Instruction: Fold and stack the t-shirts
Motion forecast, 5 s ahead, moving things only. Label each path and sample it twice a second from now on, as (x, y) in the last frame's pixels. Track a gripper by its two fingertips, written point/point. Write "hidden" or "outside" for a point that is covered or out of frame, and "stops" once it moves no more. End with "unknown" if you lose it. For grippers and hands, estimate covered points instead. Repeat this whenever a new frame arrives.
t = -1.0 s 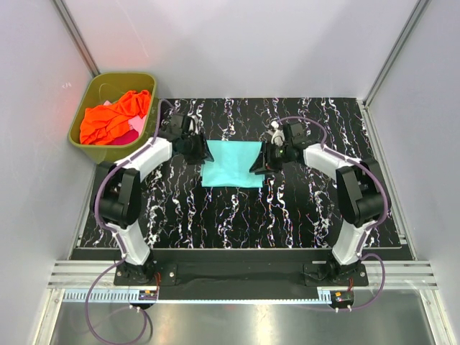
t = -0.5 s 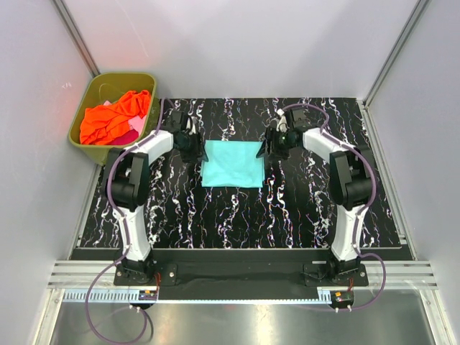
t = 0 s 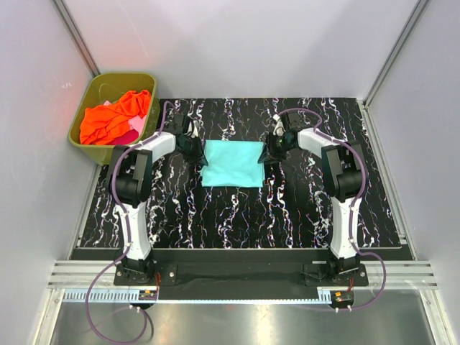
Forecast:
folded turquoise t-shirt: (233, 164) (252, 163) (278, 156) (305, 144) (318, 138) (321, 137) (321, 136) (323, 135) (330, 128) (335, 124) (336, 122)
robot's left gripper: (206, 164)/(207, 164) (218, 168)/(224, 164) (212, 155)/(221, 151) (218, 169)/(227, 166) (217, 169)/(227, 166) (212, 163)/(223, 162) (208, 169)/(218, 169) stops
robot's right gripper: (259, 162)/(263, 163) (278, 160)/(278, 160) (302, 152)/(303, 152) (330, 135)/(330, 135) (343, 127)/(350, 128) (327, 122)/(340, 124) (292, 142)/(305, 140) (298, 148)/(307, 146) (307, 133)/(311, 132) (311, 132)/(314, 130) (312, 129)/(314, 127)

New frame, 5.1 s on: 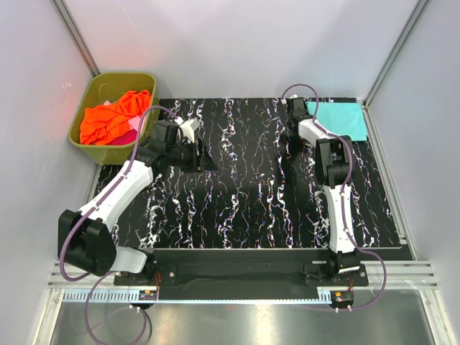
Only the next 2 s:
robot's left gripper: (207, 169)/(217, 168) (207, 169)/(217, 168) (204, 167)/(214, 166) (188, 147)/(200, 149) (183, 159)/(202, 162)
robot's right gripper: (312, 128)/(315, 127) (316, 127)/(319, 125) (292, 126)/(305, 118) (274, 125)/(298, 126) (283, 168)/(304, 173)

